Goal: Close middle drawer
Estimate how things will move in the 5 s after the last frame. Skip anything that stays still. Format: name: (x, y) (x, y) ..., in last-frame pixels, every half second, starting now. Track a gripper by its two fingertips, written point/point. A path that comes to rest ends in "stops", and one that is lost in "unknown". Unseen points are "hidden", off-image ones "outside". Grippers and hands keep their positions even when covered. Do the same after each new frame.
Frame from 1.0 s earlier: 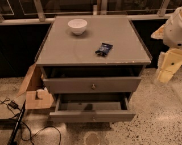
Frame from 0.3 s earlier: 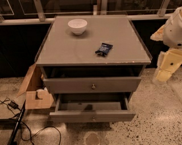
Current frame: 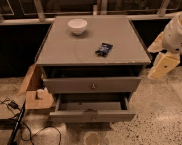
robot gripper: (148, 50)/(150, 78) (141, 68)/(140, 78) (132, 82)/(131, 86) (132, 90)/(131, 93) (131, 111)/(131, 114) (127, 118)/(127, 121) (126, 121)/(125, 123) (121, 125)/(121, 127) (115, 128)/(115, 131) (114, 128)/(114, 130) (111, 125)/(111, 127)

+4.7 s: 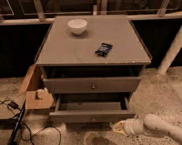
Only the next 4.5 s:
grey wooden drawer with knob: (93, 109) (93, 109) (93, 109) (93, 108) (93, 106) (92, 105) (92, 103) (92, 102) stops
robot gripper: (113, 128)/(113, 130) (110, 123)/(110, 126) (108, 120)/(108, 122) (107, 116)/(107, 119) (105, 113)/(105, 115) (104, 109)/(104, 111) (103, 107)/(103, 109) (102, 105)/(102, 107) (103, 106)/(102, 108) (104, 108)/(104, 110)

